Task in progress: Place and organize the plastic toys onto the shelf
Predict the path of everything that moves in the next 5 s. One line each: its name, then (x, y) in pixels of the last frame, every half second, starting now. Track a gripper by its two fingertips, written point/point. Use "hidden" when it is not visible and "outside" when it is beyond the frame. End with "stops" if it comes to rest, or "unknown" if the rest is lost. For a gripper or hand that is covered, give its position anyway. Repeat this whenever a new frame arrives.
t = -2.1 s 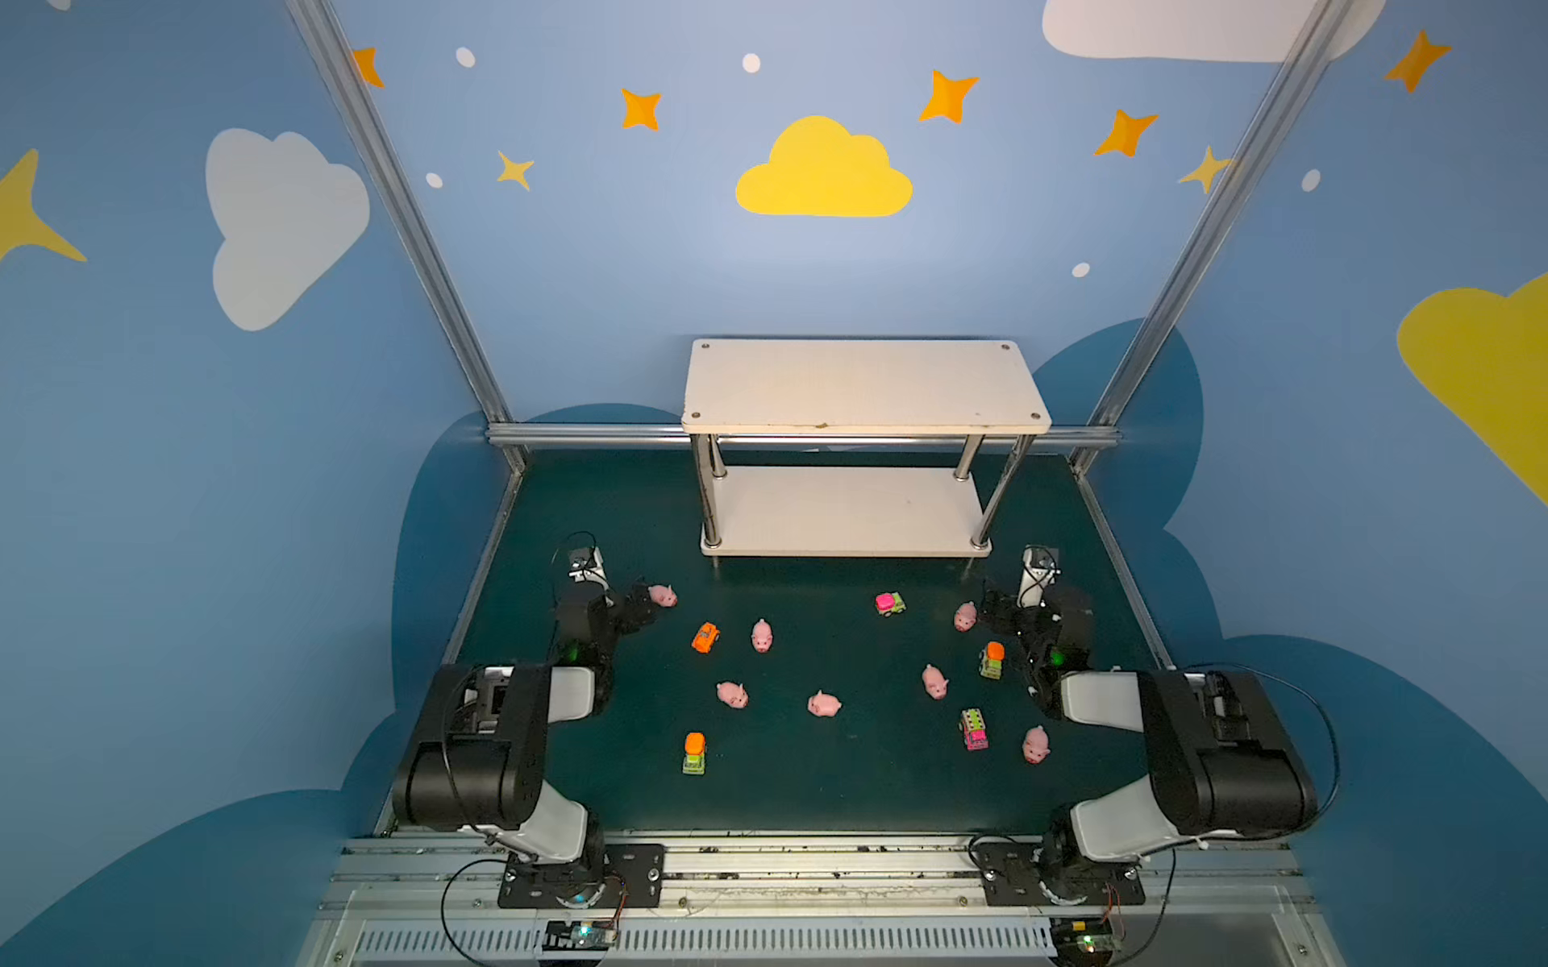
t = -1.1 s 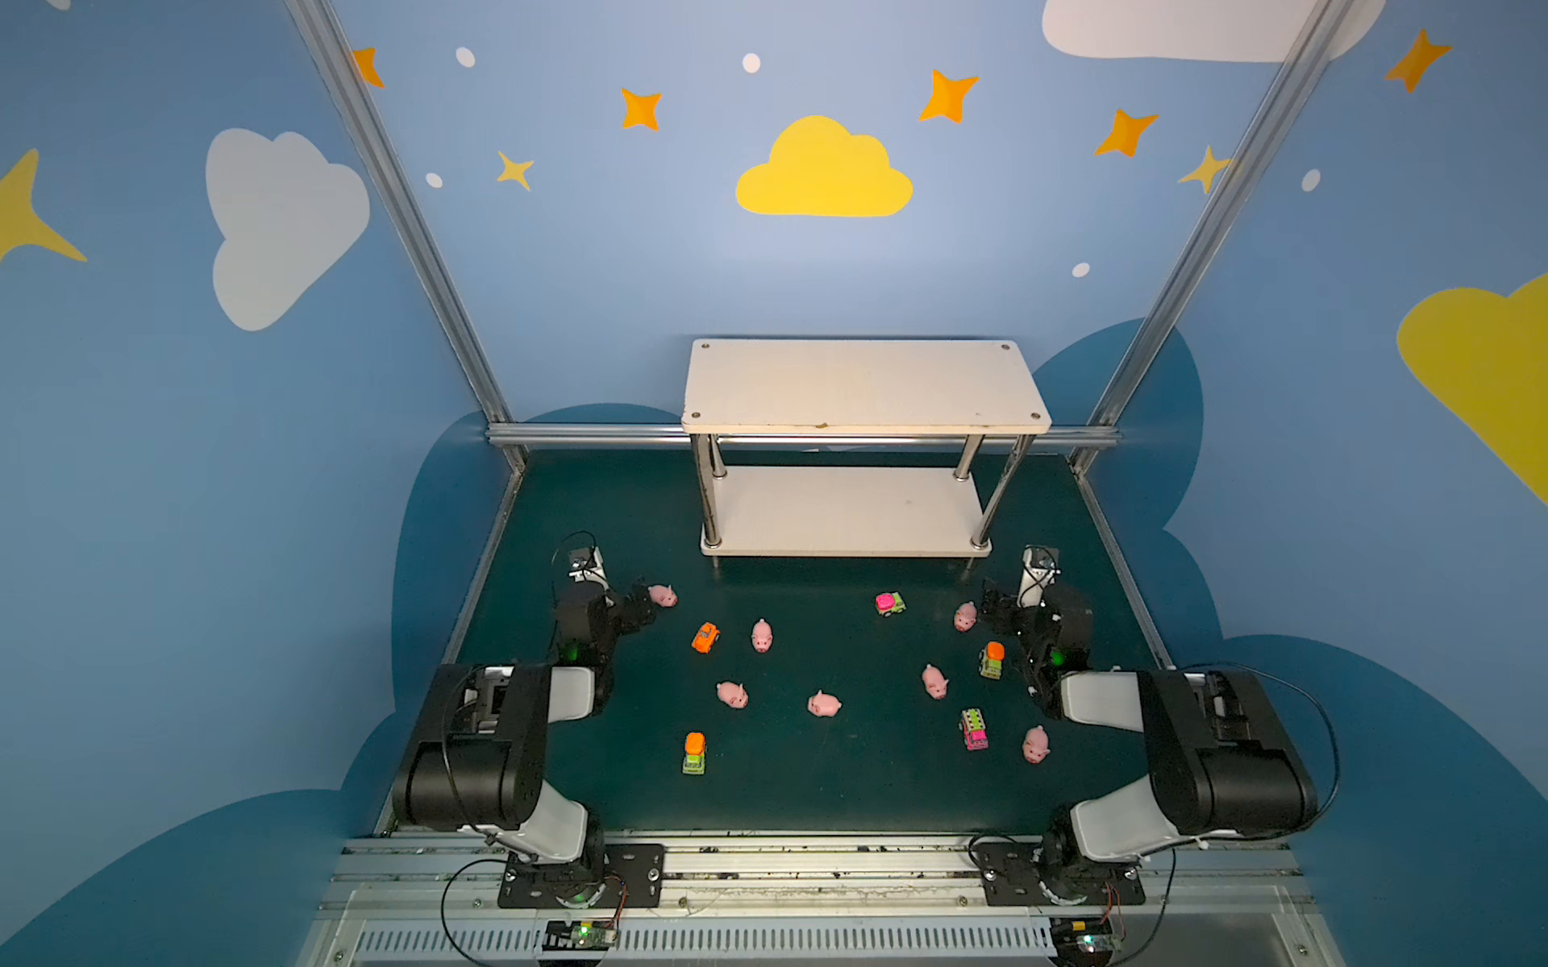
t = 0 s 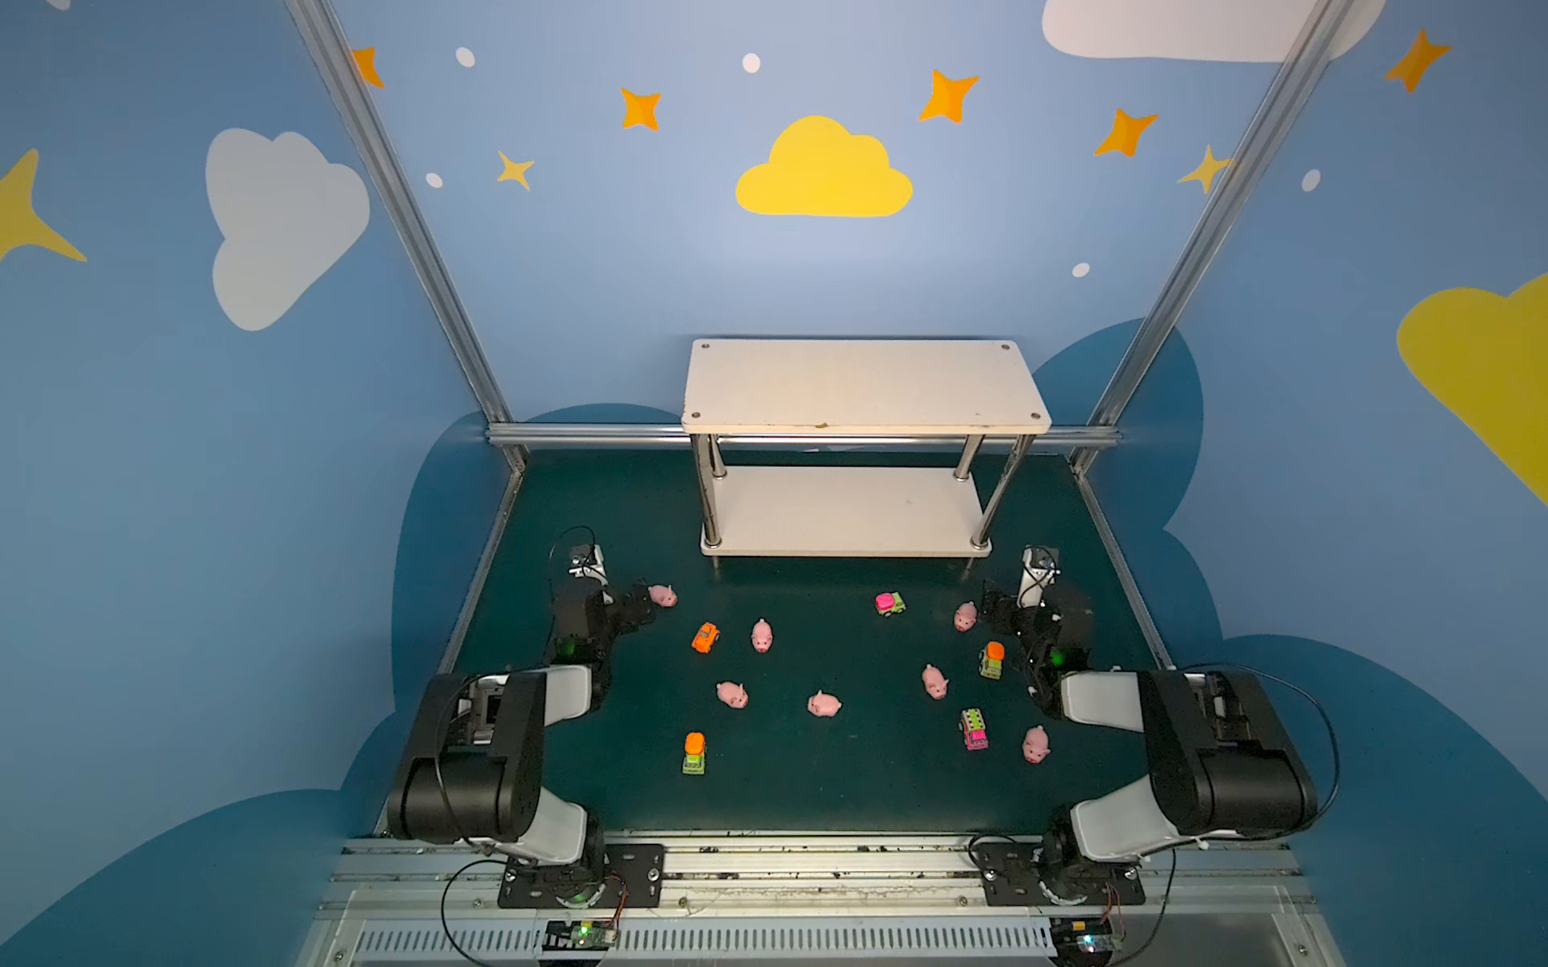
left gripper: (648, 587)/(655, 612) (667, 563)/(676, 590) (707, 575)/(714, 602) (731, 585)/(734, 614) (736, 587)/(738, 616) (740, 585)/(743, 612) (743, 587)/(745, 612) (743, 587)/(745, 612) (748, 590)/(748, 615) (797, 620)/(784, 651) (842, 616)/(820, 655)
right gripper: (982, 612)/(989, 587) (983, 599)/(990, 574) (972, 600)/(979, 572) (947, 622)/(955, 591) (934, 625)/(944, 597) (939, 622)/(949, 595) (943, 624)/(953, 600) (943, 622)/(956, 603) (944, 621)/(957, 605) (940, 618)/(950, 602) (953, 581)/(963, 562)

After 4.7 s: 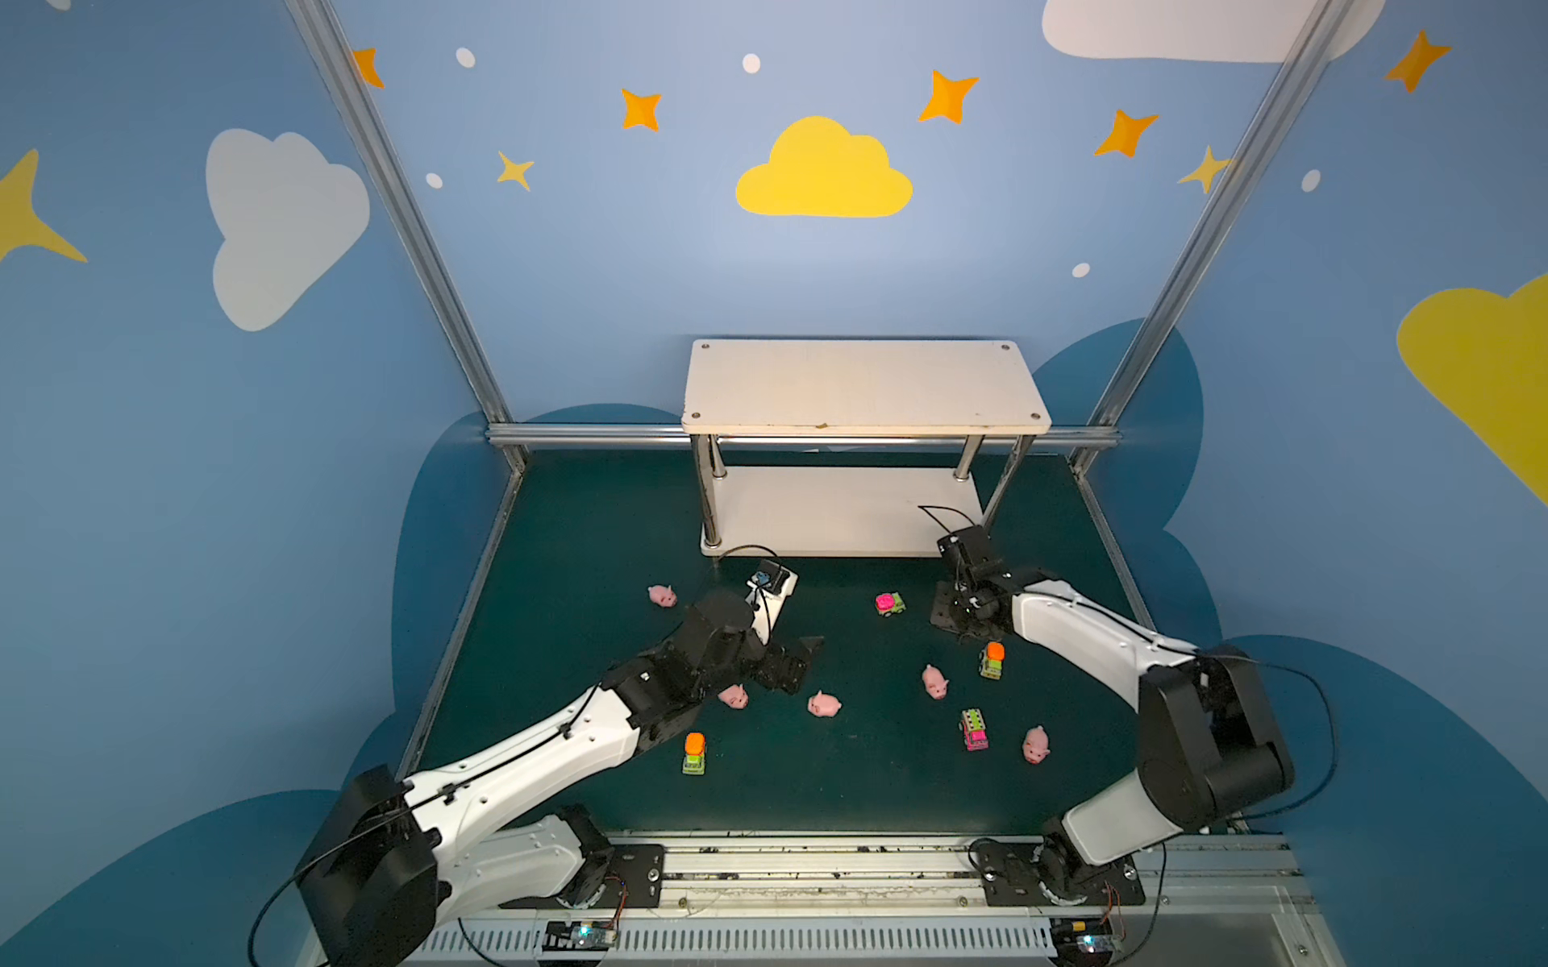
left gripper: (825, 638)/(805, 672) (853, 602)/(829, 644) (870, 578)/(845, 623) (863, 571)/(842, 611) (855, 565)/(834, 604) (850, 567)/(828, 608) (843, 564)/(823, 607) (834, 556)/(817, 593) (830, 552)/(813, 588) (828, 549)/(811, 586) (818, 543)/(803, 581)
right gripper: (936, 616)/(946, 600) (964, 557)/(974, 537) (974, 472)/(984, 452) (984, 409)/(994, 390) (987, 416)/(997, 396) (988, 459)/(998, 440) (987, 428)/(997, 409) (989, 405)/(998, 385) (984, 403)/(995, 382) (974, 406)/(986, 378) (990, 410)/(996, 377)

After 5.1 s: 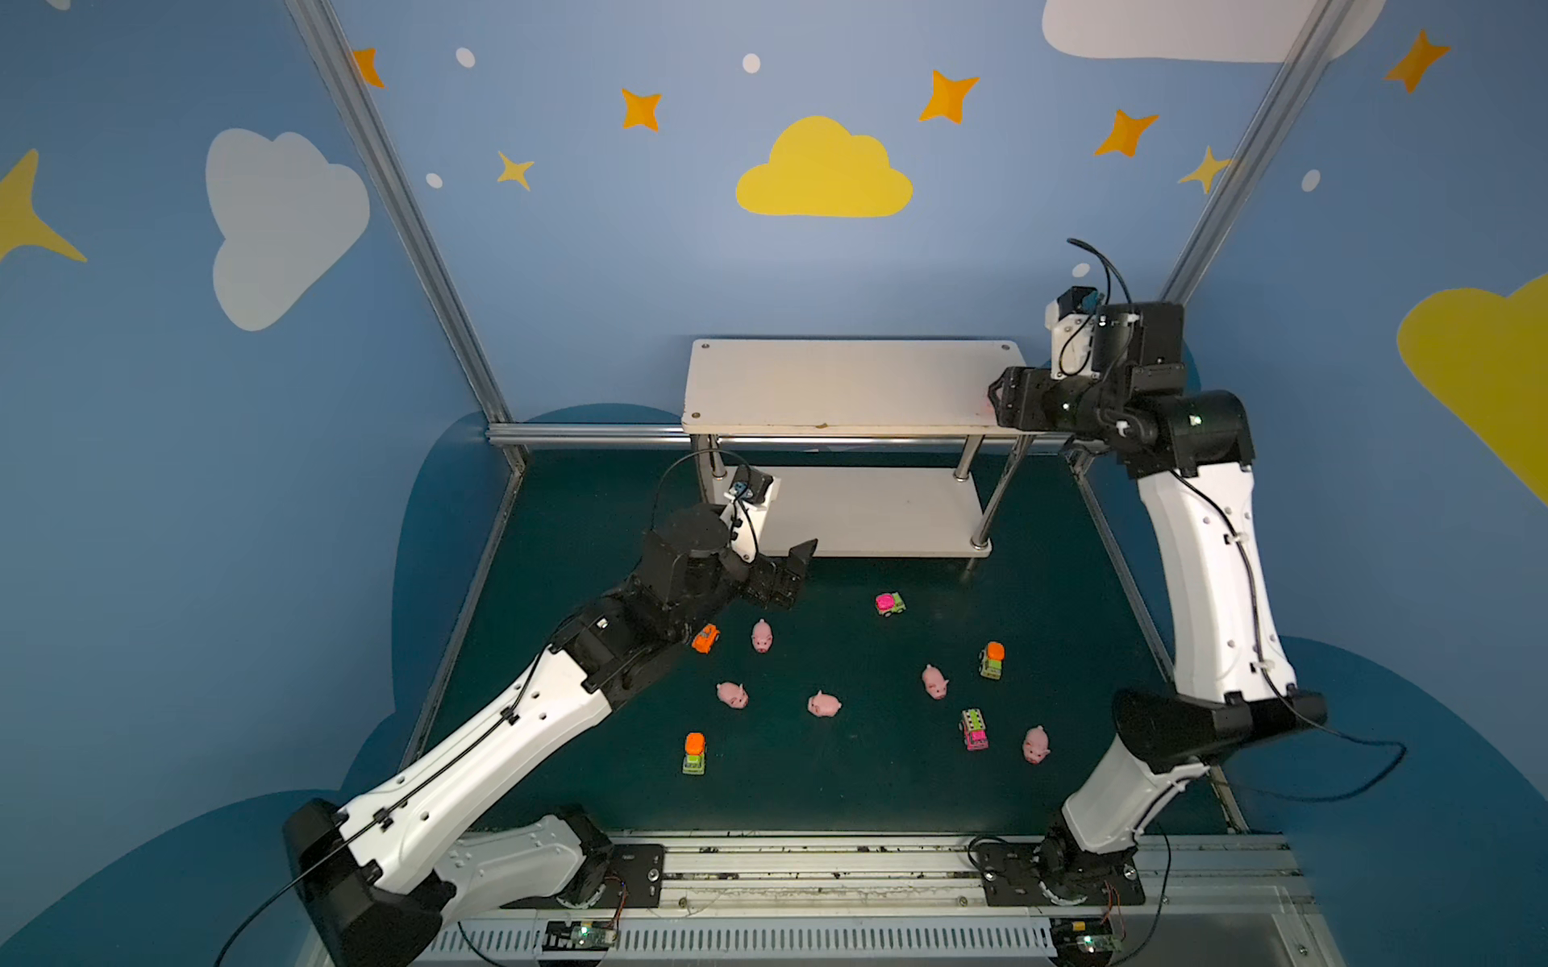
left gripper: (815, 542)/(801, 580) (791, 609)/(776, 653) (803, 652)/(785, 694) (807, 662)/(792, 699) (810, 670)/(798, 704) (810, 670)/(797, 705) (809, 670)/(795, 707) (806, 671)/(791, 709) (803, 672)/(789, 711) (802, 671)/(787, 711) (808, 657)/(792, 698)
right gripper: (994, 411)/(999, 377) (948, 561)/(943, 525) (928, 656)/(928, 620) (916, 673)/(922, 638) (908, 686)/(917, 652) (910, 682)/(917, 648) (914, 682)/(919, 649) (918, 690)/(926, 659) (922, 695)/(931, 668) (922, 680)/(930, 659) (927, 641)/(934, 620)

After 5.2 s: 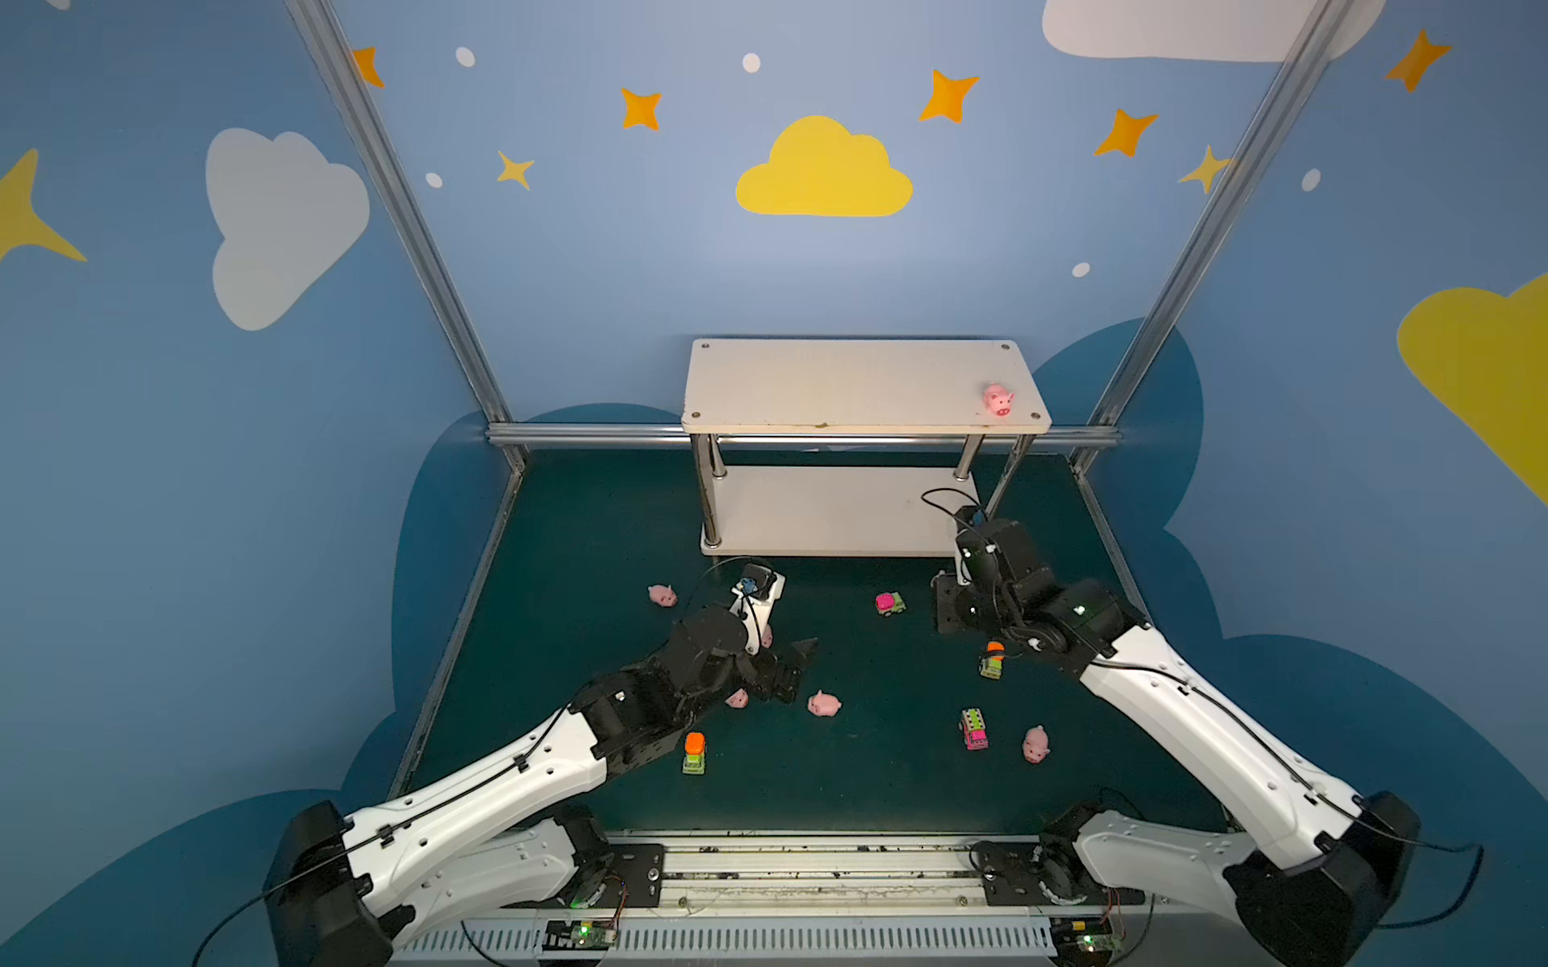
left gripper: (817, 643)/(798, 684) (847, 607)/(827, 648) (854, 604)/(835, 645) (848, 601)/(829, 642) (845, 599)/(827, 640) (842, 596)/(825, 638) (841, 594)/(824, 636) (828, 597)/(810, 642) (793, 631)/(778, 677) (755, 672)/(746, 717) (745, 681)/(741, 722)
right gripper: (934, 607)/(941, 585) (934, 508)/(943, 488) (948, 411)/(960, 391) (947, 404)/(960, 385) (947, 406)/(959, 387) (949, 406)/(960, 385) (942, 403)/(952, 376) (955, 416)/(957, 382) (941, 524)/(937, 487) (905, 656)/(899, 618) (862, 712)/(856, 680)

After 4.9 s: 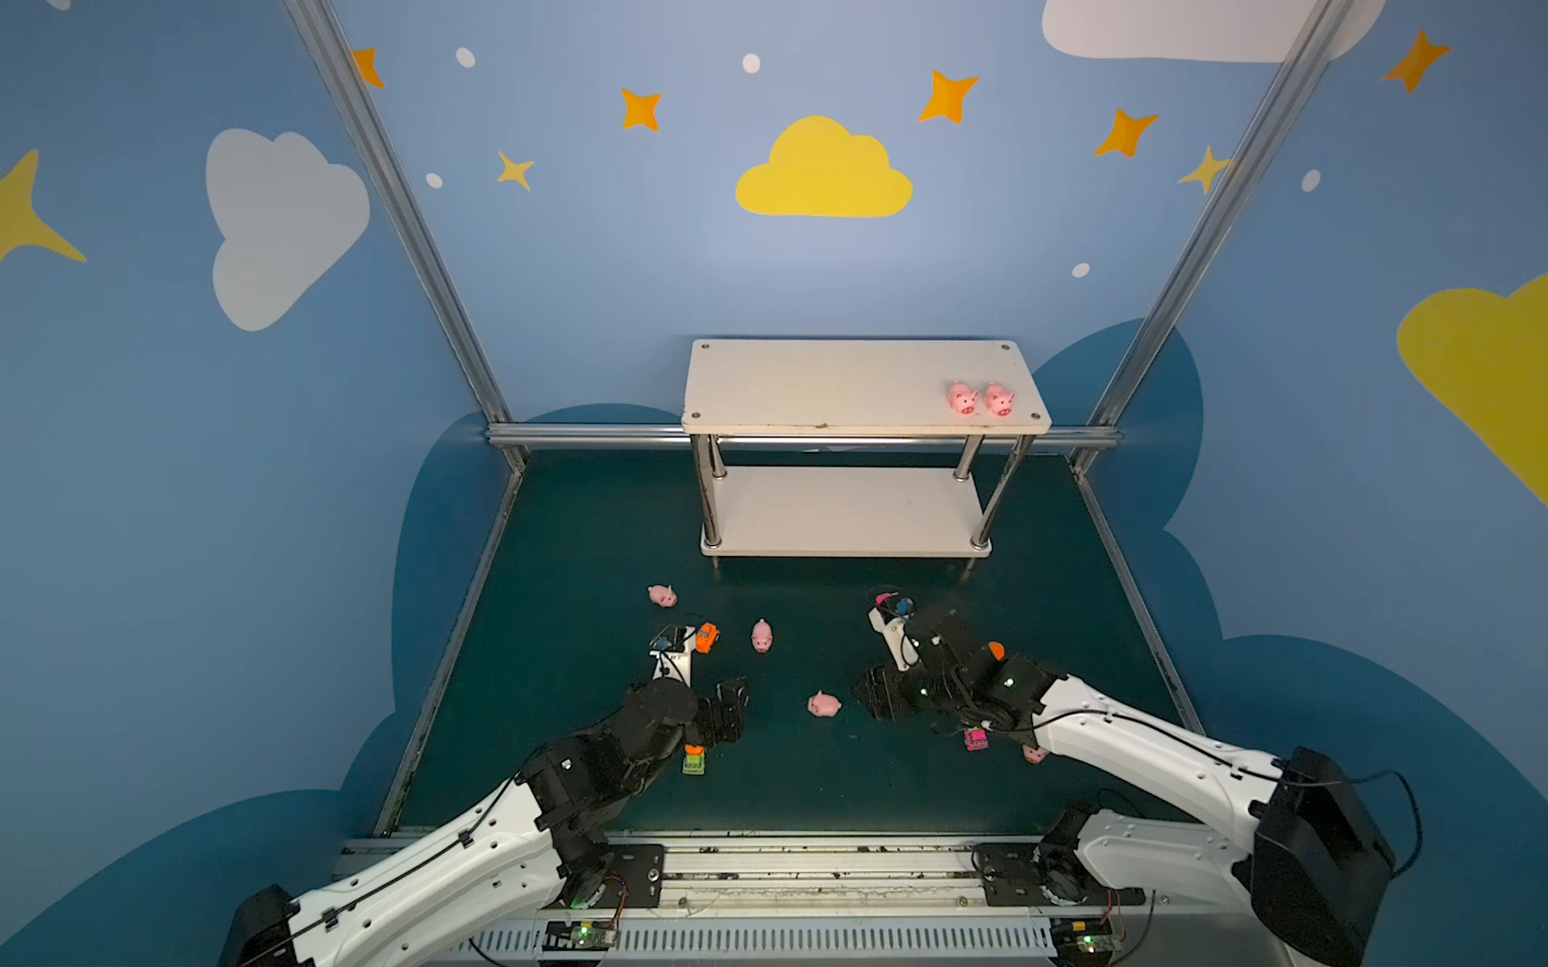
pink toy pig: (822, 703) (822, 703) (813, 686) (805, 676) (800, 675) (794, 673) (791, 672) hidden hidden hidden hidden
left gripper: (745, 682)/(740, 723) (745, 679)/(743, 718) (734, 673)/(735, 710) (726, 670)/(729, 707) (721, 671)/(725, 708) (716, 672)/(721, 710) stops
right gripper: (866, 706)/(859, 674) (847, 735)/(844, 703) (835, 710)/(833, 681) (827, 692)/(825, 664) (821, 682)/(819, 653) (816, 672)/(813, 642) (802, 680)/(800, 649) (785, 699)/(784, 669) (781, 693)/(787, 666) (779, 683)/(789, 664) (794, 667)/(802, 648)

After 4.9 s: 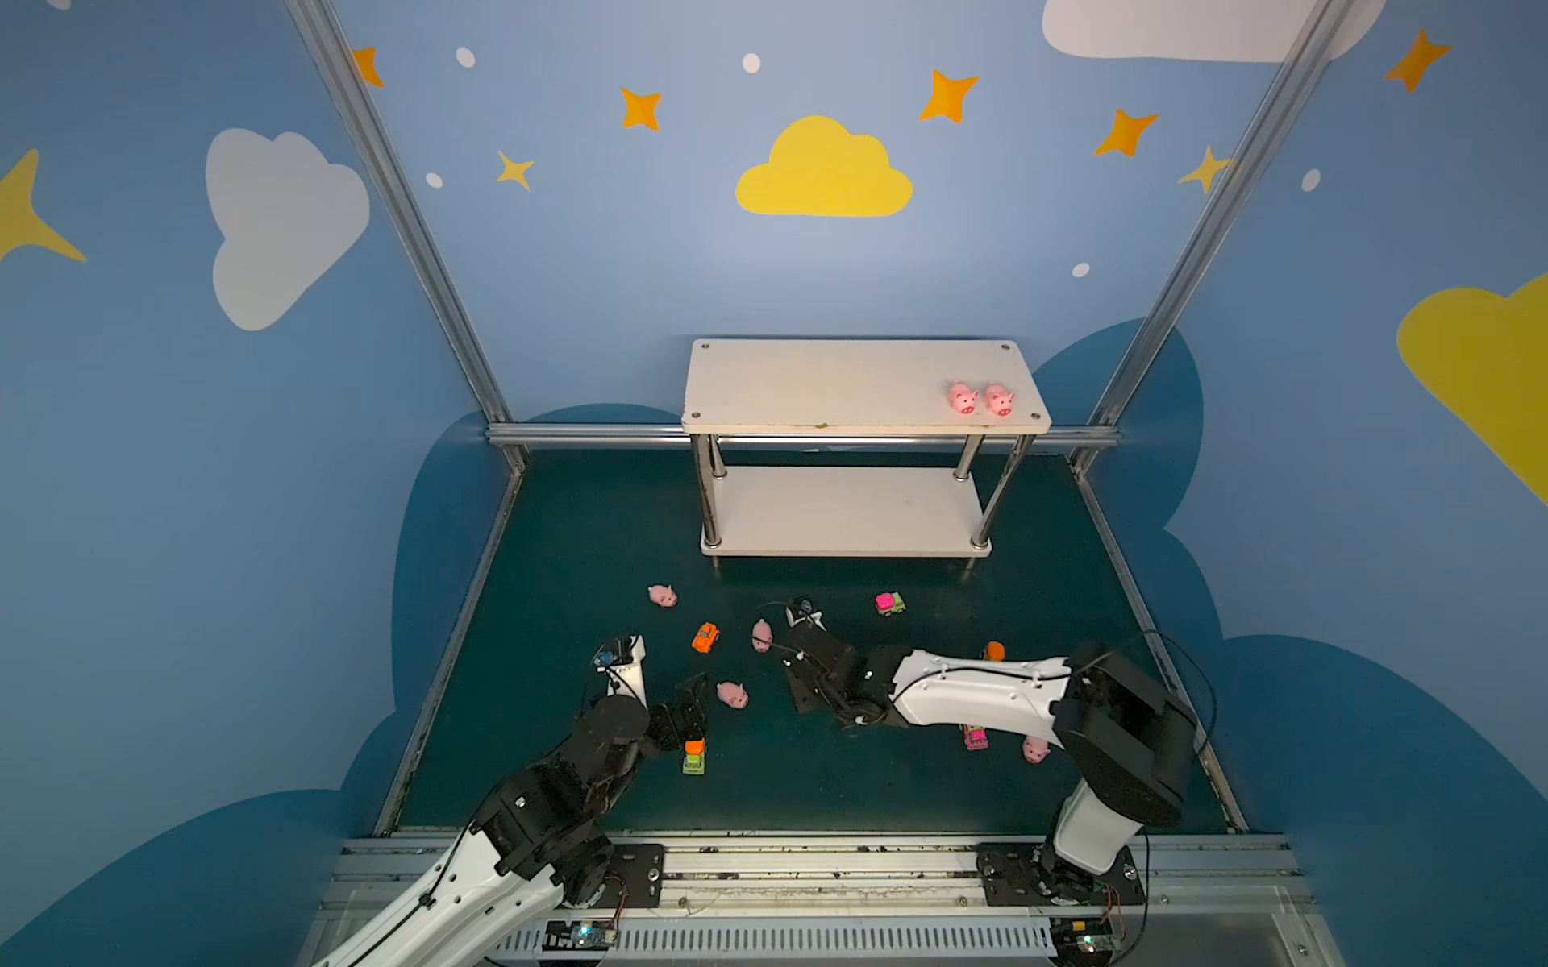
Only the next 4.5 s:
pink toy pig: hidden (854, 597) (928, 462) (951, 387) hidden hidden hidden hidden hidden (922, 394)
left gripper: (701, 677)/(706, 720) (750, 658)/(747, 694) (820, 589)/(806, 631) (841, 570)/(823, 616) (827, 575)/(809, 620) (819, 580)/(805, 623) (815, 575)/(800, 619) (812, 572)/(798, 618) (809, 568)/(797, 614) (791, 577)/(782, 624)
right gripper: (786, 674)/(793, 655) (847, 619)/(859, 602) (917, 478)/(933, 465) (928, 402)/(944, 388) (911, 404)/(926, 387) (910, 403)/(924, 386) (911, 399)/(926, 382) (907, 400)/(921, 380) (905, 393)/(913, 367) (905, 420)/(900, 389)

